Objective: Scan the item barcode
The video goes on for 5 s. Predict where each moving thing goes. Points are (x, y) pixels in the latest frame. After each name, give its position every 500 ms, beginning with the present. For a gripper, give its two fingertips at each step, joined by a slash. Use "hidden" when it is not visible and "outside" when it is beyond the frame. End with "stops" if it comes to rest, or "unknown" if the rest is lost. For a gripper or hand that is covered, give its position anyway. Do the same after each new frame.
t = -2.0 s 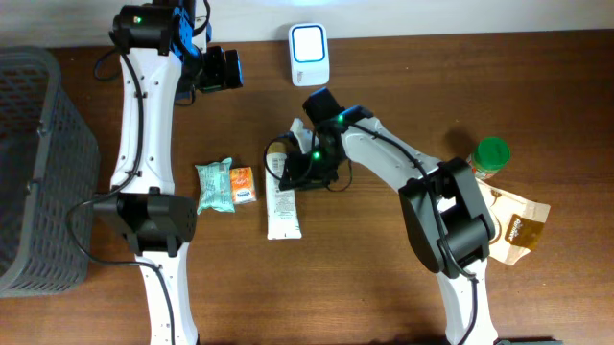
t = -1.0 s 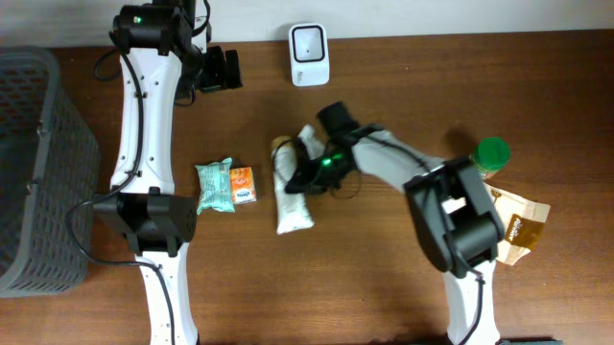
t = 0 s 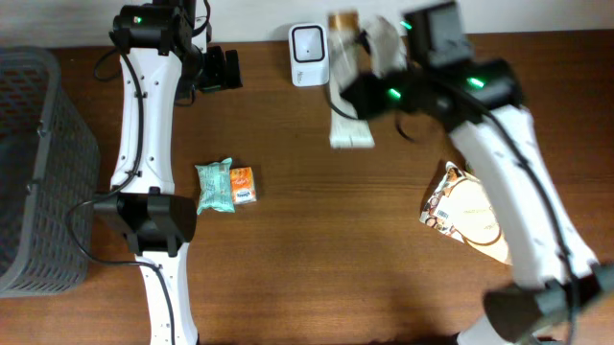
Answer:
white tube with gold cap: (347, 81) (329, 38) (332, 48) (334, 40) (404, 123) (438, 158) (442, 161) stops
small orange packet: (243, 185) (243, 185) (243, 185) (243, 185) (243, 185) (243, 185) (243, 185) (243, 185) (243, 185) (278, 187) (300, 133)
robot's left gripper: (192, 92)/(239, 82) (192, 92)/(238, 82) (192, 92)/(239, 82) (192, 92)/(238, 82) (192, 92)/(238, 82) (192, 92)/(238, 82) (124, 94)/(177, 88) (72, 98)/(125, 86) stops
robot's right gripper: (346, 96)/(346, 96) (332, 31)/(332, 31) (338, 55)/(338, 55) (341, 57)/(342, 57) (414, 125)/(415, 125) (438, 164)/(446, 168) (418, 139)/(437, 144) (267, 168)/(284, 166) (243, 194)/(252, 194) (303, 192)/(304, 192) (309, 137)/(309, 138)

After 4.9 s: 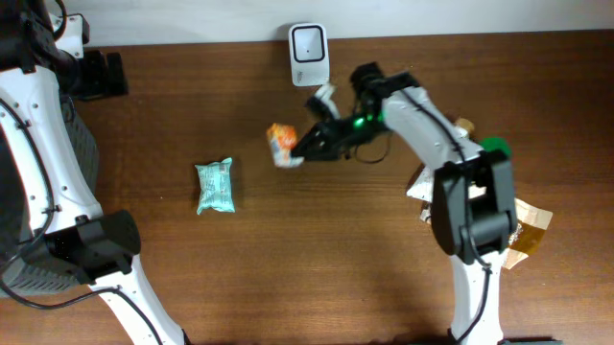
small orange packet: (284, 146) (366, 80) (366, 86) hidden hidden hidden (326, 38) (429, 168) (460, 189) stops
robot's right gripper: (294, 153)/(295, 153) (369, 98)/(369, 98) (371, 105)/(371, 105) (354, 37)/(354, 37) (327, 36)/(327, 35) (322, 45)/(322, 45) (338, 47)/(338, 47) (431, 172)/(432, 172) (458, 177)/(475, 180) (298, 114)/(338, 113) (214, 195)/(232, 192)

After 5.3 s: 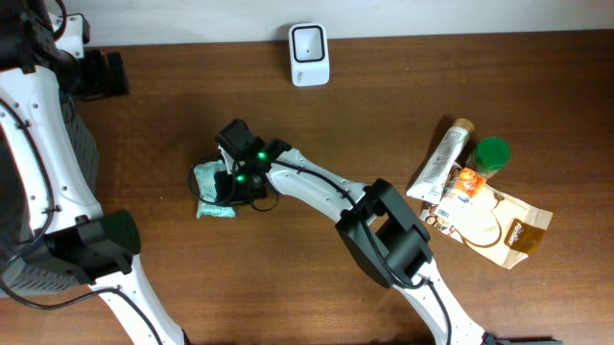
teal wipes packet: (214, 190) (263, 209) (264, 213) (263, 212) (266, 209) (275, 197) (283, 184) (293, 177) (307, 185) stops
robot's left gripper: (75, 96)/(128, 85) (75, 96)/(128, 85) (75, 96)/(128, 85) (75, 96)/(128, 85) (75, 96)/(128, 85) (75, 96)/(128, 85) (75, 96)/(128, 85) (75, 96)/(128, 85) (124, 81)/(164, 69) (265, 171)/(265, 171) (287, 185)/(287, 185)
robot's right gripper: (219, 204)/(222, 203) (278, 197)/(291, 186) (241, 245)/(259, 236) (272, 198)/(292, 190) (264, 200)/(284, 197) (259, 213)/(264, 213) (285, 181)/(285, 181) (313, 161)/(313, 161) (322, 174)/(322, 174) stops

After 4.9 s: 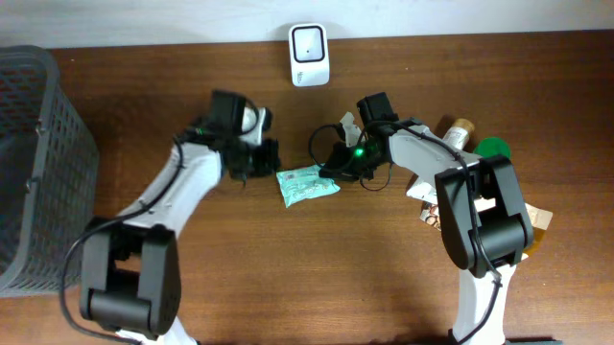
teal wipes packet: (307, 185) (309, 185) (307, 185) (303, 186) (321, 151) (379, 120) (333, 34) (319, 27) (347, 62) (386, 107) (416, 143)
robot's left gripper: (280, 166)/(280, 166) (296, 183)/(296, 183) (295, 189)/(295, 189) (293, 189)/(293, 189) (224, 143)/(231, 140) (149, 160)/(192, 145) stops
robot's right gripper: (323, 175)/(323, 175) (323, 175)/(323, 175) (310, 181)/(325, 183) (303, 179)/(305, 180) (332, 145)/(333, 145) (399, 128)/(400, 128) (334, 30)/(335, 29) (315, 15)/(316, 14) (317, 27)/(318, 27) (318, 21)/(319, 21) (444, 140)/(445, 141)

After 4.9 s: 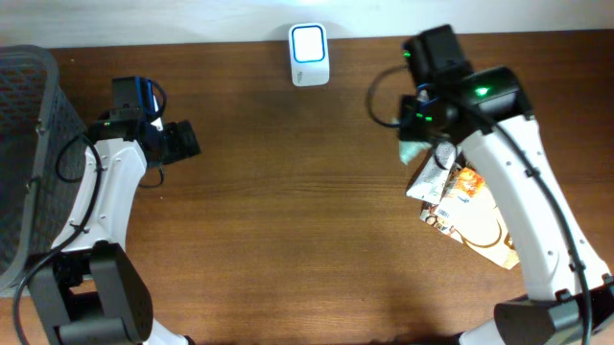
teal wipes packet: (416, 143) hidden hidden (495, 217) stops
robot's left gripper: (145, 161)/(189, 145) (145, 161)/(189, 145) (145, 161)/(189, 145) (145, 161)/(189, 145) (145, 161)/(189, 145) (145, 161)/(189, 145) (145, 161)/(189, 145) (145, 169)/(190, 153) (141, 205)/(195, 203) (149, 217)/(203, 219) (148, 217)/(202, 219)
robot's right gripper: (417, 122)/(418, 122) (468, 175)/(483, 183) (472, 139)/(504, 151) (451, 214)/(513, 209) (464, 160)/(530, 157) (427, 201)/(480, 192) (418, 213)/(466, 205) stops

